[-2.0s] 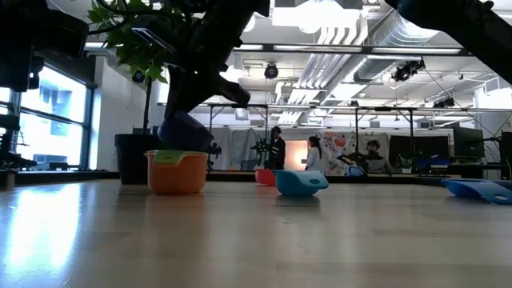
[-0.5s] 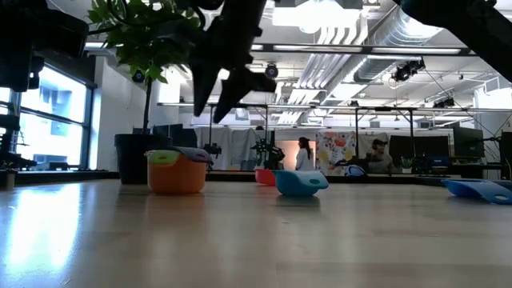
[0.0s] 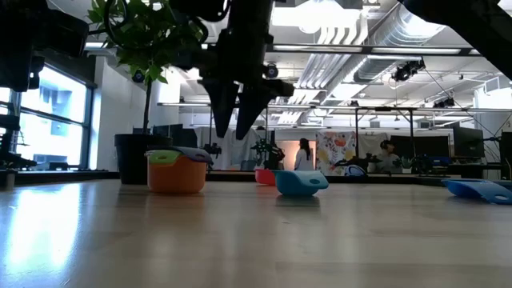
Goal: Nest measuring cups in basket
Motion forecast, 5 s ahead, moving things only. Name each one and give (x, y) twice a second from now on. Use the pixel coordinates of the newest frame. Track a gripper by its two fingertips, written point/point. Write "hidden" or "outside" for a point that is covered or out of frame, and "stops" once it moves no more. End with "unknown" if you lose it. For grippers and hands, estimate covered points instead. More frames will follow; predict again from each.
robot's right gripper: (224, 139)/(240, 141) (214, 155)/(231, 158) (190, 147)/(209, 154) (193, 120)/(210, 128) (197, 118)/(212, 127) (185, 105)/(198, 123) (188, 124)/(202, 141) (179, 143)/(194, 160) (176, 147)/(191, 164) (180, 152)/(185, 157) (177, 148)/(177, 148)

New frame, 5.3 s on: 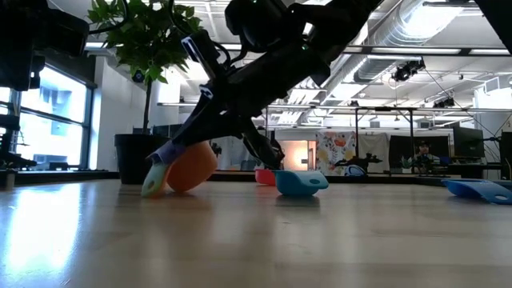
purple measuring cup: (181, 157) (178, 137) (176, 114) (177, 112) (180, 126) (182, 138) (181, 144) (180, 154) (179, 163) stops
robot's right gripper: (174, 144)/(174, 145) (176, 126)/(176, 126) (164, 95)/(164, 95) (162, 99)/(162, 99) (160, 112)/(160, 112) (162, 121)/(164, 124) (159, 114)/(166, 133) (152, 106)/(160, 131) (153, 116)/(163, 141) (157, 127)/(169, 149) (158, 129)/(170, 150)

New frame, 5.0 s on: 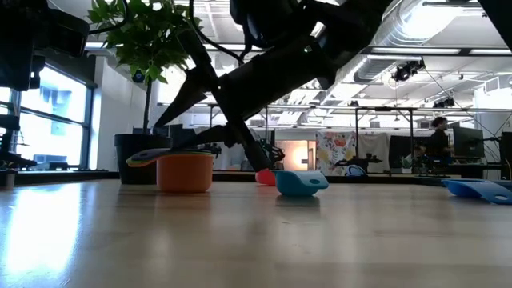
robot's left gripper: (24, 88)/(25, 81) (24, 88)/(24, 81) (24, 88)/(24, 81) (24, 88)/(24, 81) (48, 92)/(48, 86) (55, 89)/(56, 83) (56, 77)/(61, 70) outside outside outside outside
robot's right gripper: (158, 129)/(170, 150) (147, 130)/(160, 152) (139, 118)/(153, 142) (138, 59)/(149, 84) outside outside outside outside outside/(296, 12) (296, 6)/(301, 18) (299, 10)/(304, 21)

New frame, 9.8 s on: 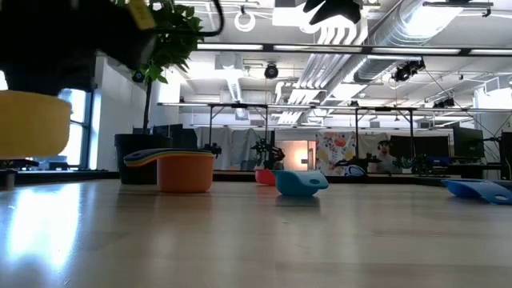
yellow measuring cup: (26, 124) (126, 117) (160, 126) (166, 136) (172, 146) (178, 156) stops
robot's left gripper: (35, 130)/(35, 130) (139, 120)/(139, 120) (165, 125)/(165, 125) (176, 126)/(176, 126) (181, 126)/(181, 126) (182, 126)/(182, 125) (184, 126)/(185, 125) (184, 93)/(185, 91) (167, 71)/(168, 68) (141, 62)/(141, 60) (130, 48)/(130, 45)
robot's right gripper: (303, 14)/(308, 25) (303, 14)/(308, 25) (303, 17)/(309, 27) (303, 18)/(309, 28) (303, 20)/(310, 29) (303, 19)/(310, 29) (303, 19)/(310, 29) (324, 37)/(332, 45) (332, 47)/(343, 56) (323, 56)/(335, 65) (310, 99)/(323, 106)

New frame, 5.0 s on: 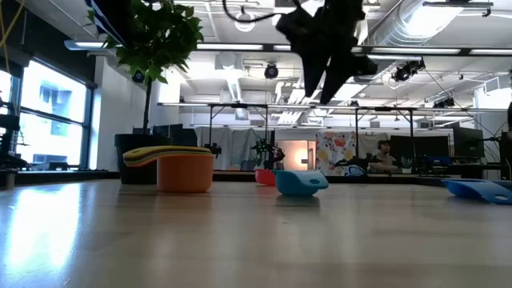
teal measuring cup: (300, 182) (303, 182) (306, 182) (308, 182) (282, 164) (216, 121) (175, 94) (173, 83) (173, 92) (174, 112) (174, 133)
robot's left gripper: (130, 48)/(130, 45) (127, 43)/(128, 40) (127, 43)/(128, 40) (127, 43)/(127, 40) (115, 49)/(116, 46) (108, 41)/(108, 38) (103, 33)/(102, 29) stops
robot's right gripper: (310, 99)/(323, 106) (310, 148)/(323, 150) (310, 179)/(323, 177) (317, 183)/(318, 183) (301, 167)/(301, 167) (220, 123)/(220, 123) (193, 100)/(193, 100) (196, 78)/(196, 79) (190, 121)/(190, 121) (201, 141)/(201, 141) (201, 141)/(204, 143)

